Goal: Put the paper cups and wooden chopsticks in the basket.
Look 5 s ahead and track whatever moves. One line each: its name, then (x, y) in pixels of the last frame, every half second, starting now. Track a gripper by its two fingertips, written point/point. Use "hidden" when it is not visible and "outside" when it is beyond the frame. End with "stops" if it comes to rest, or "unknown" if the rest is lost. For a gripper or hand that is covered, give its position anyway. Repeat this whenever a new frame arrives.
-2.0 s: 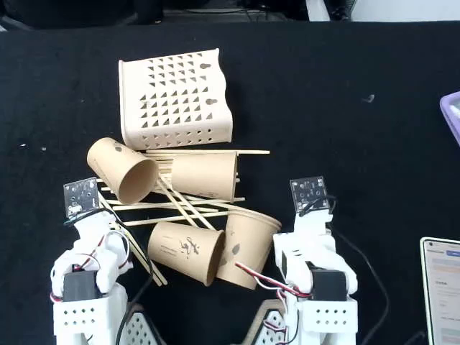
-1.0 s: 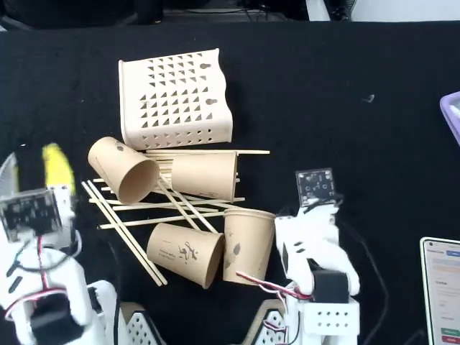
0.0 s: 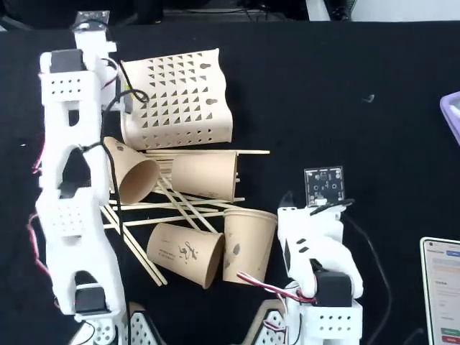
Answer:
beige plastic basket: (175, 99) (148, 88) (113, 79) (106, 78) (104, 77) (102, 74) (103, 72) (105, 73) (159, 94) (191, 107) (196, 109)
brown paper cup: (124, 170) (123, 170) (125, 171) (127, 171) (127, 171) (127, 171) (127, 171) (127, 171) (119, 184) (113, 201) (112, 205)
brown paper cup: (205, 176) (205, 176) (205, 176) (205, 176) (205, 176) (205, 176) (205, 176) (205, 176) (207, 180) (208, 187) (208, 188)
left gripper: (142, 101)/(129, 105) (103, 100)/(97, 103) (66, 101)/(53, 111) (84, 78)/(65, 93) (107, 80)/(95, 92) (117, 86)/(110, 93) (119, 87)/(113, 93) (121, 85)/(115, 92) (144, 101)/(137, 100) (168, 112)/(161, 108) (172, 114)/(166, 109)
right gripper: (290, 192)/(316, 190) (290, 194)/(315, 192) (290, 194)/(315, 192) (290, 194)/(315, 192) (290, 194)/(315, 192) (290, 194)/(315, 192) (290, 194)/(315, 192) (290, 194)/(315, 192) (309, 161)/(343, 159) (300, 88)/(339, 85) (253, 71)/(280, 68)

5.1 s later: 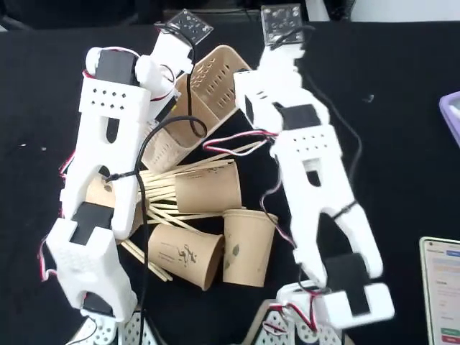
beige plastic basket: (196, 109) (201, 102) (201, 97) (194, 94) (188, 91) (183, 86) (177, 87) (167, 99) (163, 106) (158, 99) (157, 98)
left gripper: (172, 114)/(166, 109) (177, 94)/(169, 94) (175, 82)/(167, 84) (164, 80)/(156, 83) (153, 78)/(145, 81) (144, 75)/(137, 78) (135, 77)/(128, 80) (124, 91)/(116, 93) (121, 95)/(114, 97) (138, 72)/(114, 85) (116, 71)/(89, 83)
right gripper: (241, 70)/(266, 68) (249, 82)/(265, 79) (250, 88)/(261, 86) (243, 86)/(254, 84) (235, 85)/(246, 83) (231, 76)/(242, 74) (229, 75)/(240, 72) (225, 92)/(237, 89) (231, 91)/(244, 90) (232, 76)/(252, 73) (268, 88)/(291, 85)

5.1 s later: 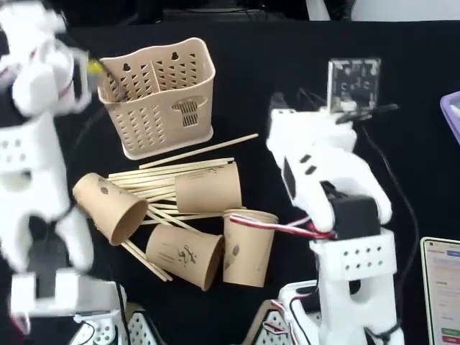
brown paper cup: (110, 208) (110, 208) (83, 178) (56, 149) (89, 92) (157, 61) (184, 67) (183, 75) (181, 80) stops
left gripper: (109, 72)/(83, 83) (132, 214)/(112, 229) (96, 189)/(81, 195) (59, 163)/(50, 161) (80, 108)/(72, 103) (142, 69)/(134, 68) (168, 72)/(161, 72) (176, 67)/(160, 71) (186, 50)/(157, 59) (162, 76)/(133, 85) (142, 116)/(114, 125)
right gripper: (277, 92)/(300, 88) (277, 137)/(300, 134) (271, 144)/(294, 141) (265, 151)/(287, 147) (263, 156)/(284, 151) (262, 157)/(284, 152) (262, 157)/(284, 152) (262, 157)/(284, 153) (262, 159)/(284, 155) (245, 171)/(266, 164) (231, 178)/(252, 170)

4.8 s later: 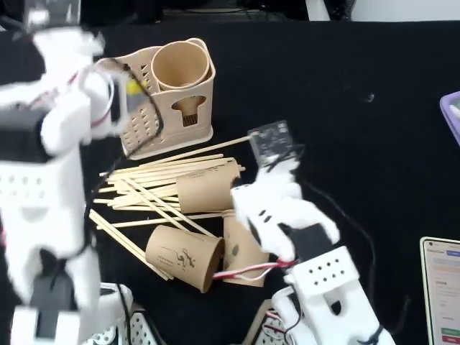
brown paper cup: (211, 188) (211, 188) (211, 188) (217, 184) (226, 181) (236, 177) (249, 175) (247, 169) (267, 115) (247, 54) (210, 35)
left gripper: (147, 92)/(119, 101) (133, 153)/(106, 162) (130, 180)/(104, 190) (133, 189)/(107, 199) (136, 194)/(110, 204) (138, 199)/(112, 209) stops
right gripper: (235, 178)/(256, 170) (224, 178)/(245, 169) (225, 184)/(244, 175) (223, 185)/(240, 176) (220, 183)/(235, 175) (219, 183)/(234, 175) (231, 188)/(245, 180) (229, 183)/(238, 178) (238, 133)/(246, 128) (216, 80)/(225, 75) (180, 59)/(188, 54)

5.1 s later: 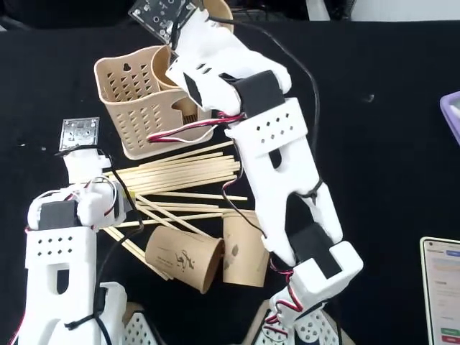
brown paper cup: (202, 32) (195, 36) (186, 55) (180, 73) stops
brown paper cup: (249, 246) (249, 246) (249, 246) (249, 246) (249, 246) (249, 247) (249, 247) (251, 247) (269, 223) (287, 189) (285, 184)
right gripper: (173, 55)/(180, 50) (169, 64)/(176, 60) (168, 79)/(176, 75) (160, 67)/(179, 58) (184, 75)/(204, 62) (206, 126)/(221, 115) (229, 177)/(237, 168) (250, 218)/(254, 210) (276, 209)/(280, 202) (293, 196)/(297, 189) (285, 188)/(291, 182)

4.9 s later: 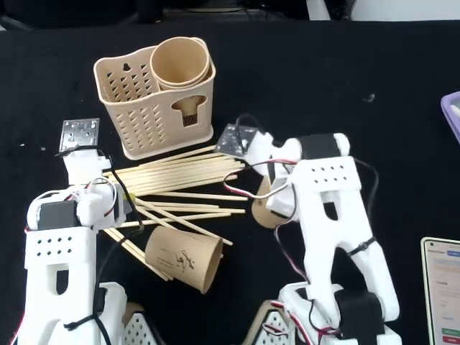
brown paper cup: (283, 193) (295, 149) (259, 51) (211, 27) (201, 40) (194, 46) (183, 63) (183, 63) (180, 67) stops
left gripper: (139, 201)/(114, 211) (139, 201)/(114, 211) (139, 201)/(114, 211) (139, 201)/(114, 211) (139, 201)/(114, 211) (139, 201)/(114, 211) (139, 201)/(114, 211) (139, 201)/(114, 211) (139, 202)/(114, 212) (138, 206)/(114, 216) (140, 226)/(117, 234)
right gripper: (283, 194)/(288, 188) (295, 164)/(300, 157) (253, 83)/(261, 76) (187, 58)/(194, 52) (180, 63)/(188, 57) (162, 63)/(181, 52) (153, 37)/(172, 26) (158, 33)/(178, 22) (161, 29)/(181, 18) (191, 32)/(213, 19) (244, 136)/(268, 121)

